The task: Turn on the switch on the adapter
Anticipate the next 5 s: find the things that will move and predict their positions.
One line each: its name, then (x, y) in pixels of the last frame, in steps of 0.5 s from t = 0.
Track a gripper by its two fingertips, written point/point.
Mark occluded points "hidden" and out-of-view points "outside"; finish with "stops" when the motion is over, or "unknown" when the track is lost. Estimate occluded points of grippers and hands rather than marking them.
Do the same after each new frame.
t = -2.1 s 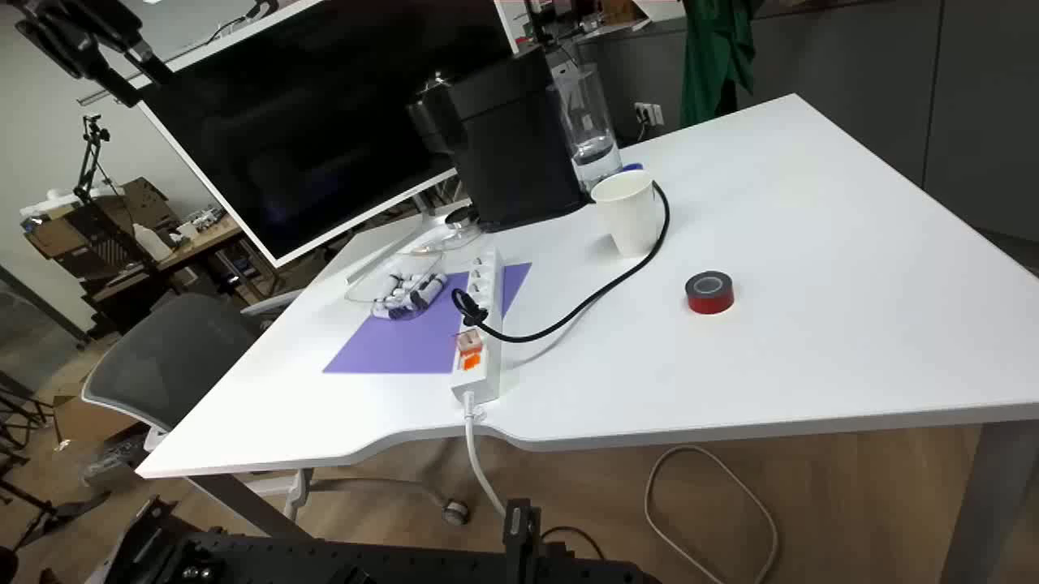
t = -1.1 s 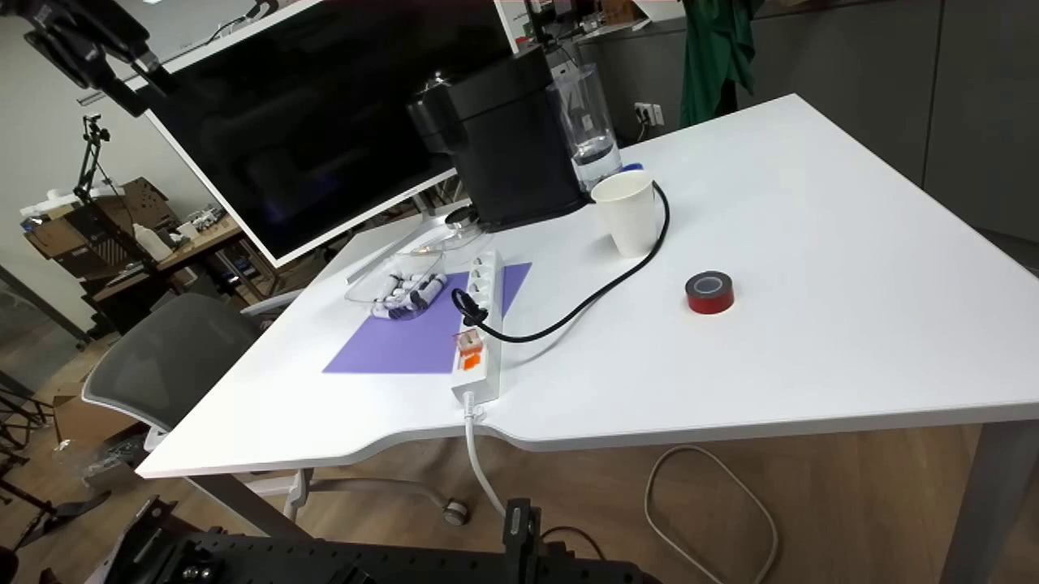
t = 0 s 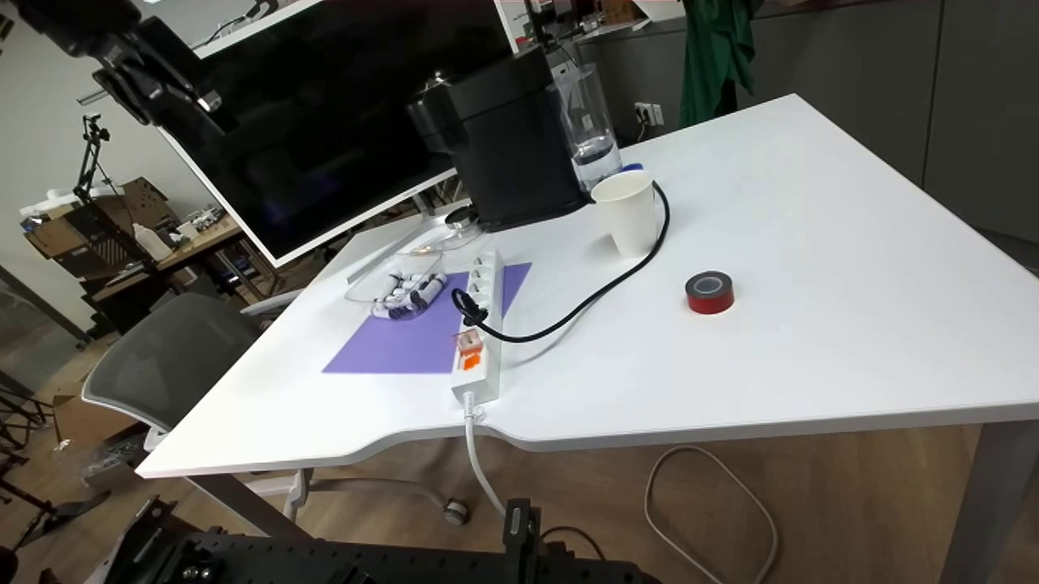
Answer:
gripper: (234, 129)/(201, 146) (298, 188)/(263, 201) (369, 226)/(357, 231) (408, 263)/(408, 263) (397, 275)/(396, 275) (415, 318)/(415, 318) (440, 348)/(440, 348) (460, 359)/(459, 359) (468, 357)/(468, 357) stops

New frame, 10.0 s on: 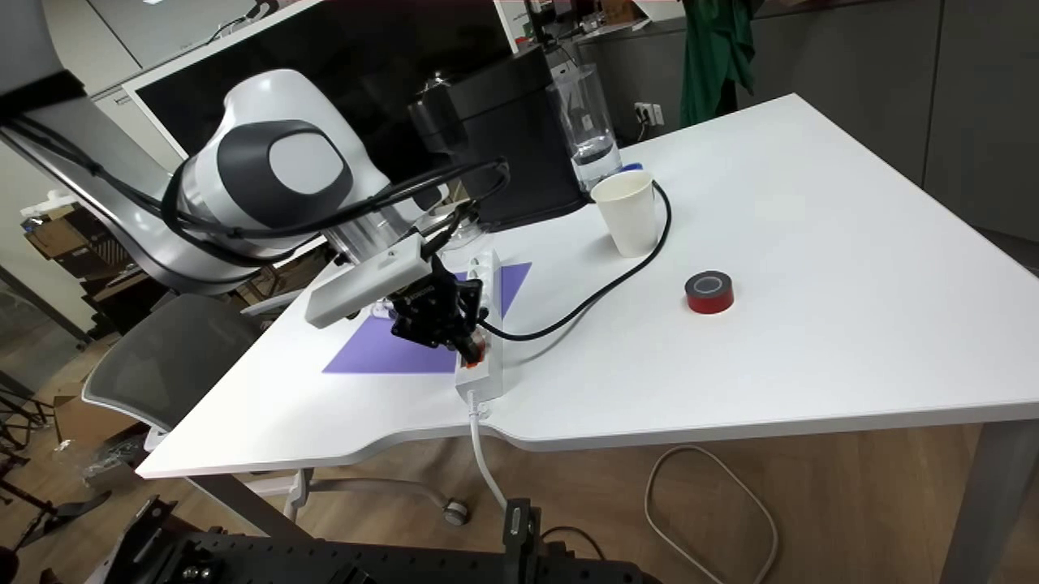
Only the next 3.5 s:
gripper: (477, 356)/(477, 357) (476, 355)/(475, 355) (480, 352)/(480, 352) (473, 357)/(472, 358) (462, 360)/(462, 360) (465, 358)/(464, 358) (451, 325)/(451, 325) (423, 298)/(400, 311)

